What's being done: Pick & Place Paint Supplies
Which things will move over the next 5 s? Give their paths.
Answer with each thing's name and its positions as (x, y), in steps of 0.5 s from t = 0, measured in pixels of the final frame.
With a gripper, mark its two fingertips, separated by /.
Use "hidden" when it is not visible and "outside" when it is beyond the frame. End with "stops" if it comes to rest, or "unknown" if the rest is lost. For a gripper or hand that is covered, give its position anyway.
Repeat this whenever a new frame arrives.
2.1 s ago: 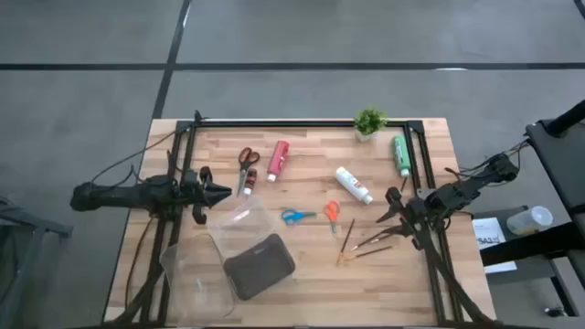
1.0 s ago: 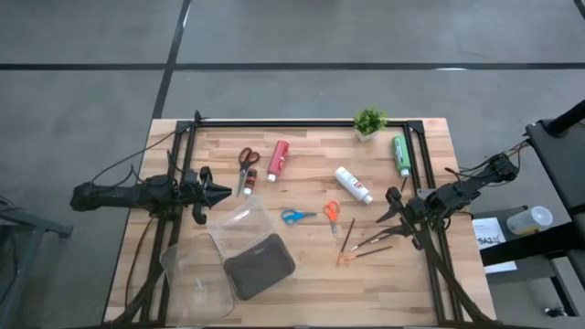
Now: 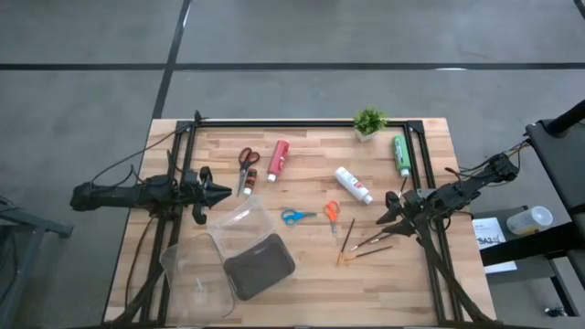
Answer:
robot's right gripper: (382, 231)/(377, 224) (382, 227)/(377, 220) (378, 213)/(374, 205) (367, 204)/(367, 196) (358, 191)/(362, 184) (351, 191)/(356, 184) (352, 192)/(357, 185) (352, 192)/(361, 181) (350, 195)/(360, 182) stops

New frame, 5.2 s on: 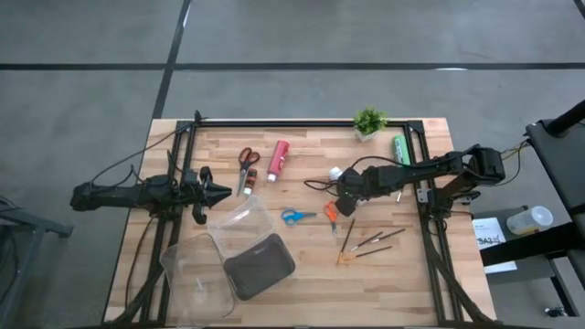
white paint bottle: (347, 186) (347, 186) (337, 186) (324, 192) (297, 223) (269, 235) (260, 229) (251, 224) (242, 218) stops
robot's right gripper: (345, 197)/(355, 187) (346, 195)/(353, 188) (344, 193)/(351, 186) (326, 203)/(329, 192) (305, 233)/(303, 220) (280, 236)/(275, 223) (265, 226)/(259, 215) (255, 218)/(250, 208) (255, 221)/(250, 211) stops

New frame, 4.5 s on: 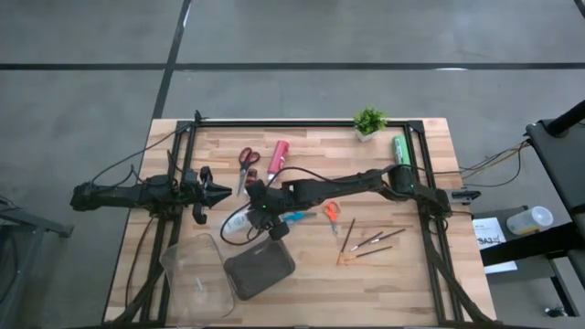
robot's right gripper: (255, 221)/(250, 211) (256, 223)/(249, 208) (258, 224)/(251, 208) (280, 218)/(279, 200) (322, 187)/(331, 171) (366, 153)/(382, 146) (382, 148)/(399, 144) (394, 156)/(411, 153) (395, 160)/(411, 158) (392, 163)/(408, 162) (392, 170)/(408, 169)

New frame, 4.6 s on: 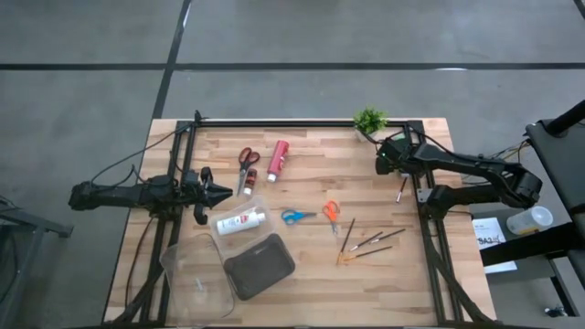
green paint bottle: (401, 155) (401, 155) (401, 154) (400, 154) (400, 154) (400, 154) (399, 154) (390, 156) (362, 168) (334, 184) (303, 196)
robot's right gripper: (392, 163)/(408, 162) (391, 169)/(407, 168) (389, 165)/(404, 165) (389, 165)/(405, 165) (391, 165)/(402, 165) (391, 165)/(403, 165) (389, 165)/(401, 164) (379, 167)/(390, 166) (357, 179)/(365, 174) (337, 199)/(339, 188) (310, 205)/(309, 190)

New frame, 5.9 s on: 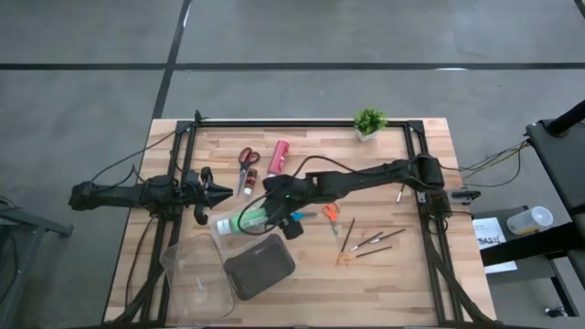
green paint bottle: (253, 218) (248, 221) (246, 224) (246, 225) (246, 230) (246, 233) stops
robot's right gripper: (265, 223)/(260, 209) (258, 228)/(254, 215) (258, 229)/(254, 217) (258, 229)/(254, 217) (258, 229)/(254, 216) (258, 231)/(253, 214) (256, 224)/(251, 206) (262, 202)/(263, 183) (263, 174)/(270, 156) (264, 159)/(269, 143) (265, 162)/(270, 147)

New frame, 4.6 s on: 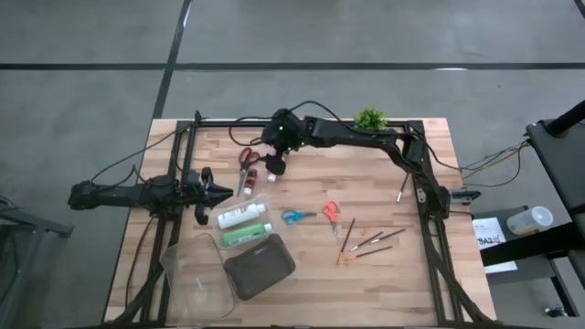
red paint bottle: (278, 160) (278, 160) (278, 160) (276, 160) (275, 160) (273, 159) (289, 151) (294, 148) (289, 152) (289, 153) (293, 147)
robot's right gripper: (260, 159)/(264, 144) (266, 162)/(271, 147) (273, 160)/(280, 145) (261, 172)/(270, 161) (259, 176)/(270, 166) (264, 182)/(274, 170) (283, 163)/(292, 148) (300, 155)/(310, 142) (301, 159)/(311, 147) (297, 167)/(306, 155) (294, 157)/(304, 144)

